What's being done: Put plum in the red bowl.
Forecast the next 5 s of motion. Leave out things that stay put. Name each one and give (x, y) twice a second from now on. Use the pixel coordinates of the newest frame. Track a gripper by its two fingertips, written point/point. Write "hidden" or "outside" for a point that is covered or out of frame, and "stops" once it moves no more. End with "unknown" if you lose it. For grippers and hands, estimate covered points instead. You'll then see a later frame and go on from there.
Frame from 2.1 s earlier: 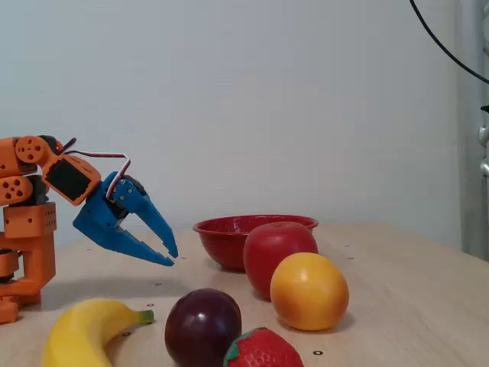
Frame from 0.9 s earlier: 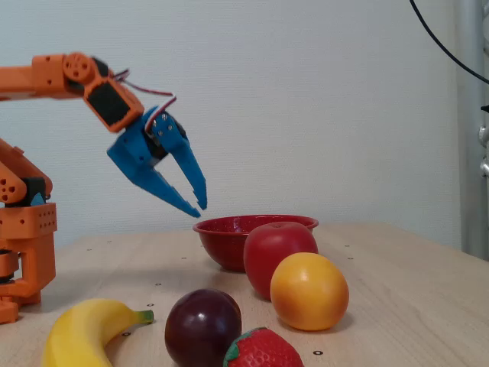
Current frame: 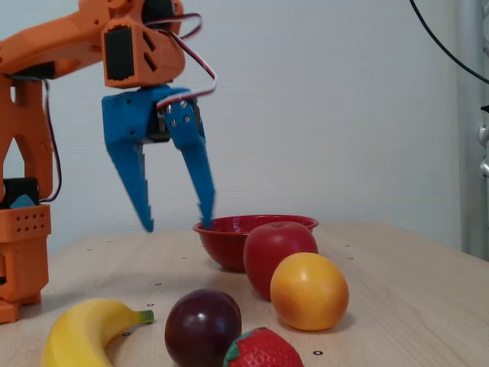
dark purple plum: (203, 330) (203, 330) (203, 330) (203, 330) (203, 330) (203, 330) (203, 330) (203, 330) (203, 330) (202, 310) (198, 262)
blue robot gripper: (150, 231)/(208, 227) (134, 281)/(273, 244) (141, 327)/(305, 273) (143, 340)/(305, 288) (146, 349)/(306, 298) (156, 353)/(312, 300) (155, 357)/(312, 307) (155, 357)/(308, 312) (155, 357)/(283, 328) (155, 339)/(262, 321) (156, 293)/(254, 276)

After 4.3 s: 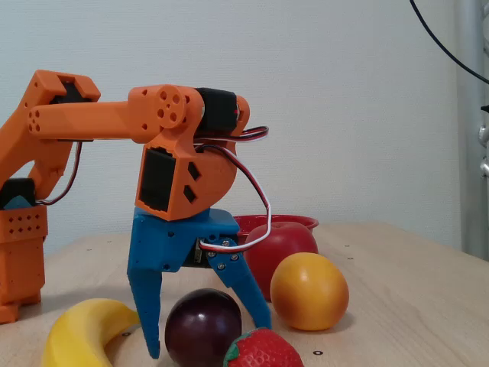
dark purple plum: (203, 330) (199, 281) (196, 233) (201, 165) (207, 115) (237, 138) (251, 198) (270, 227) (266, 238) (259, 238) (260, 239)
blue robot gripper: (155, 357)/(265, 339) (156, 311)/(257, 294) (157, 265)/(249, 249) (173, 196)/(247, 176) (193, 142)/(244, 115) (234, 163)/(260, 131) (251, 222)/(268, 196) (245, 212)/(267, 189) (242, 175)/(254, 162) (233, 169)/(237, 162) (219, 196)/(222, 188)

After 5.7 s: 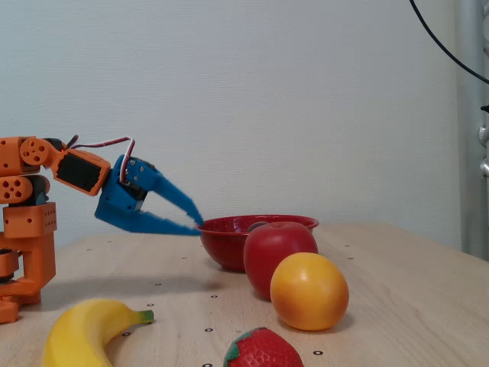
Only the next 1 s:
blue robot gripper: (200, 233)/(202, 224) (185, 250)/(188, 242) (173, 264)/(176, 256)

